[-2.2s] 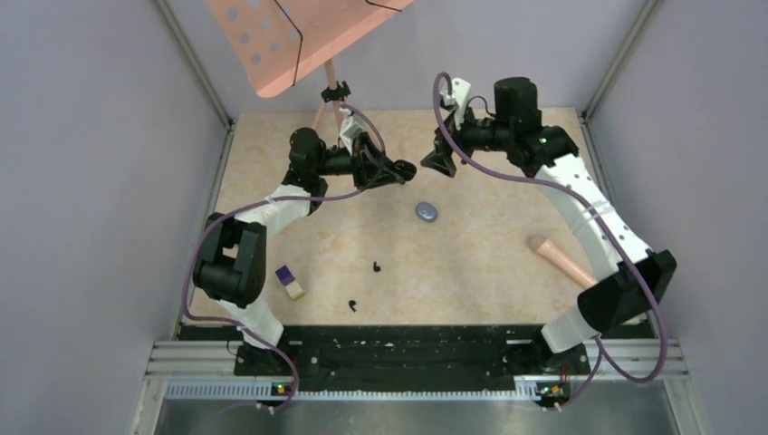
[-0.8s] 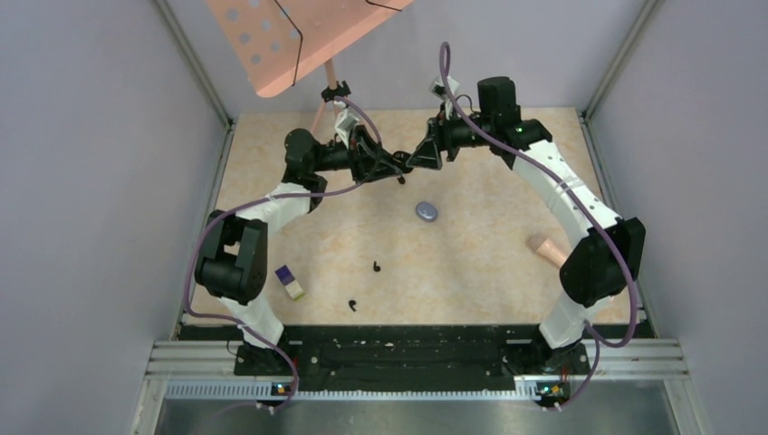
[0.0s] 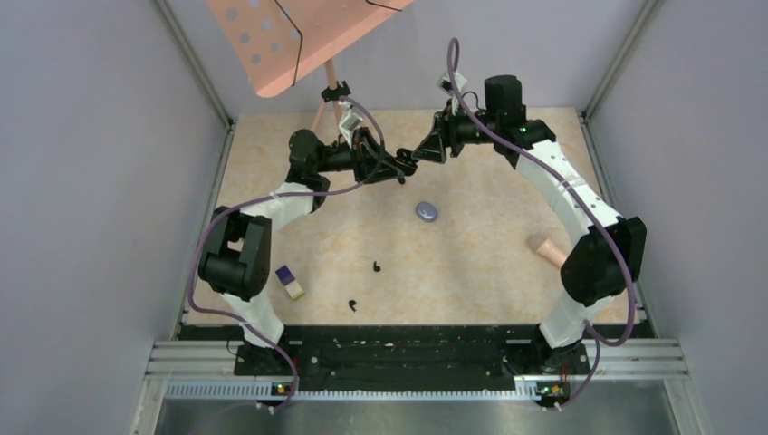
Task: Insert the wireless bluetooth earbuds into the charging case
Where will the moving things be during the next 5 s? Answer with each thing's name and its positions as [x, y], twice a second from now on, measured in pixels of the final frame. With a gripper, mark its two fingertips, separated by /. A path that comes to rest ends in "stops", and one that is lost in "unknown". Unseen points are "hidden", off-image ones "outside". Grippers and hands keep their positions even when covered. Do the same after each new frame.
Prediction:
black charging case: [407, 161] [407, 160] [407, 159] [406, 158] [404, 158] [403, 157] [404, 157] [404, 157] [389, 148] [358, 139] [340, 144]
robot's left gripper: [405, 167]/[404, 172] [405, 166]/[404, 171] [405, 165]/[405, 169] [405, 163]/[405, 169] [405, 161]/[406, 169] [406, 162]/[407, 170] [407, 164]/[407, 169] [407, 164]/[407, 169] [393, 155]/[394, 159] [364, 146]/[366, 149] [345, 151]/[348, 152]
robot's right gripper: [413, 154]/[421, 144] [413, 155]/[416, 151] [413, 154]/[414, 152] [412, 148]/[413, 146] [412, 148]/[413, 146] [409, 149]/[410, 147] [410, 148]/[411, 146] [410, 149]/[417, 137] [427, 179]/[435, 169] [406, 233]/[407, 228] [374, 265]/[373, 258]

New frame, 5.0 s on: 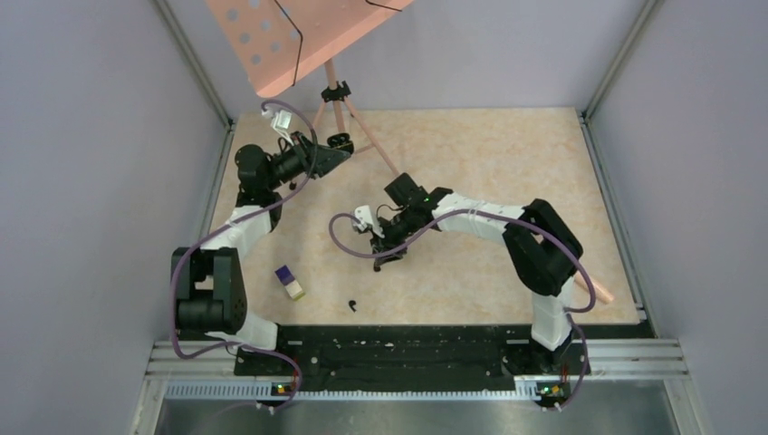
black charging case: [341, 144] [325, 148] [322, 151] [321, 154] [329, 155] [339, 157] [359, 156] [379, 158] stops
robot's left gripper: [346, 151]/[349, 152] [330, 154]/[334, 154] [327, 158]/[331, 158] [326, 160]/[330, 159] [326, 166]/[330, 166] [328, 167]/[332, 168] [366, 160]/[369, 164] [387, 163]/[389, 169] stops
robot's right gripper: [375, 264]/[373, 257] [357, 292]/[354, 280] [353, 300]/[350, 289] [353, 306]/[350, 295] [352, 306]/[349, 299] [359, 286]/[359, 283] [378, 176]/[379, 172] [386, 145]/[388, 141] [385, 148]/[386, 143] stops

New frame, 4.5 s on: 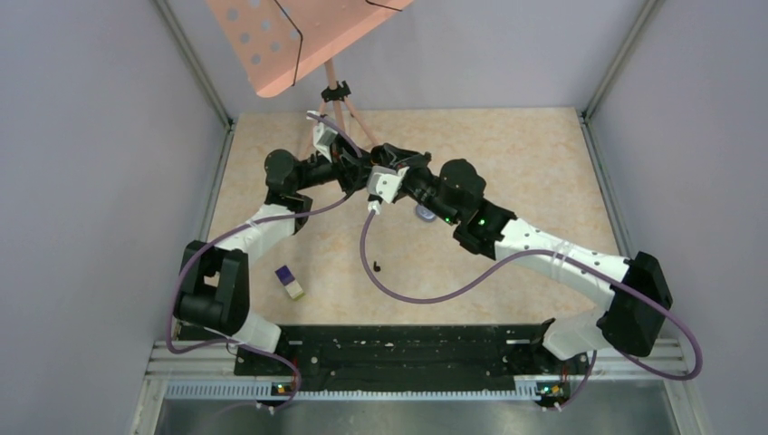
black charging case: [380, 157] [381, 158] [381, 158] [382, 158] [384, 158] [384, 158] [383, 159] [380, 160] [363, 162] [346, 163] [332, 170]
robot's left gripper: [389, 163]/[391, 170] [389, 164]/[391, 171] [390, 166]/[391, 173] [390, 165]/[391, 172] [390, 163]/[391, 170] [390, 166]/[392, 172] [390, 166]/[391, 173] [389, 165]/[391, 172] [381, 159]/[383, 165] [350, 170]/[353, 176] [335, 174]/[340, 178]
robot's right gripper: [382, 149]/[384, 145] [380, 150]/[381, 146] [378, 153]/[379, 148] [379, 152]/[380, 148] [379, 154]/[381, 149] [380, 157]/[381, 153] [378, 163]/[380, 154] [380, 170]/[382, 151] [406, 190]/[413, 167] [415, 227]/[419, 215] [389, 246]/[388, 232]

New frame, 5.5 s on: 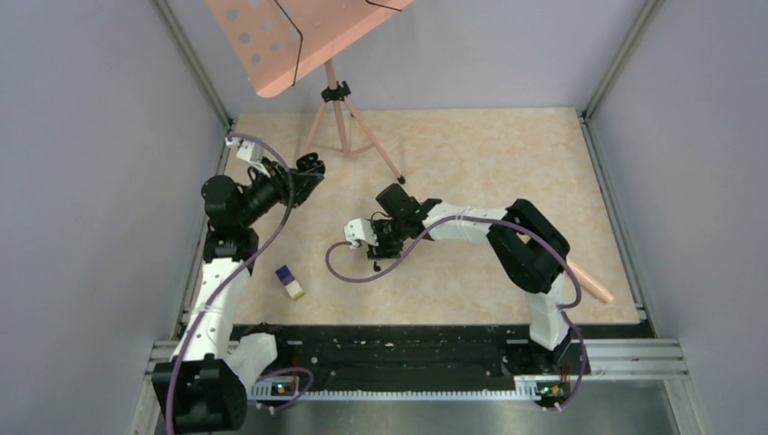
black earbud: [376, 267] [377, 271] [378, 277] hidden hidden hidden hidden hidden [410, 262] stops
robot's right gripper: [377, 258]/[373, 241] [376, 269]/[369, 252] [377, 275]/[369, 259] [381, 279]/[374, 262] [376, 291]/[369, 277] [374, 289]/[370, 281] [382, 273]/[384, 268] [400, 260]/[410, 251] [406, 258]/[411, 245] [406, 264]/[407, 254] [406, 262]/[407, 256]

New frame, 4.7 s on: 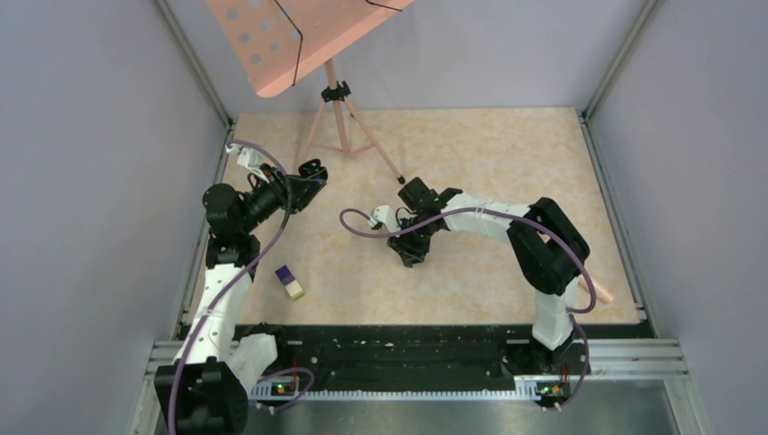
black charging case: [312, 171] [312, 172] [315, 175] [318, 179] [339, 189] [358, 198] stops
robot's left gripper: [319, 178]/[324, 180] [319, 178]/[324, 180] [320, 182]/[325, 183] [322, 184]/[327, 186] [343, 192]/[346, 196] [365, 207]/[367, 213] stops
robot's right gripper: [406, 264]/[407, 255] [406, 260]/[407, 257] [405, 256]/[406, 252] [406, 254]/[406, 250] [398, 197]/[399, 193] [378, 174]/[379, 169] [369, 186]/[370, 181] [367, 188]/[367, 183] [366, 191]/[366, 186] [366, 193]/[366, 189] [367, 197]/[367, 192]

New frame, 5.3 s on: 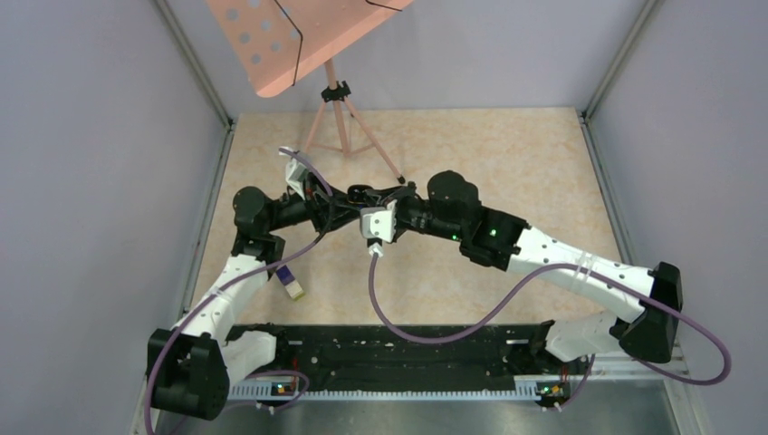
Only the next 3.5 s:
black charging case: [360, 197] [359, 196] [361, 203] [359, 211] [361, 209] [369, 212] [392, 234] [397, 234]
robot's left gripper: [365, 203]/[366, 209] [364, 202]/[366, 209] [364, 209]/[366, 217] [364, 218]/[366, 227] [364, 212]/[367, 220] [369, 212]/[372, 218] [394, 238]/[397, 237] [382, 240]/[397, 239]
robot's right gripper: [366, 197]/[366, 192] [366, 205]/[367, 184] [359, 195]/[367, 154] [364, 226]/[365, 194] [368, 227]/[367, 199] [414, 218]/[425, 181] [474, 215]/[506, 195] [470, 206]/[503, 187]

